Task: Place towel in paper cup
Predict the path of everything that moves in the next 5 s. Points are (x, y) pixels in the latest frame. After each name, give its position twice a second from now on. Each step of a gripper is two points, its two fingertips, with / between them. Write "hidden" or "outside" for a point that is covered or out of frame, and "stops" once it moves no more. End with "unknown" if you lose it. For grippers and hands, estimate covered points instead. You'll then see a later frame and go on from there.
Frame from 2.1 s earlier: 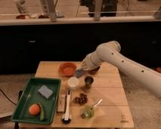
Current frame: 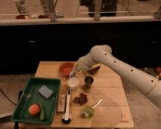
blue-gray towel: (73, 74) (75, 71) (75, 71) (74, 74) (72, 79) (72, 80) (73, 81) stops
robot's right gripper: (75, 72)/(74, 71) (79, 68)/(78, 67) (79, 67)/(78, 66) (76, 69)/(75, 68) (73, 74)/(72, 73) (73, 76)/(72, 75) (73, 77)/(72, 77) (74, 79)/(73, 78) (73, 80)/(72, 80) (72, 81)/(71, 81) (76, 81)/(70, 80)

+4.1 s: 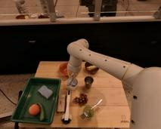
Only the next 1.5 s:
robot's right gripper: (73, 80)/(71, 80) (73, 81)/(72, 81) (78, 81)/(69, 80) (82, 82)/(66, 78)

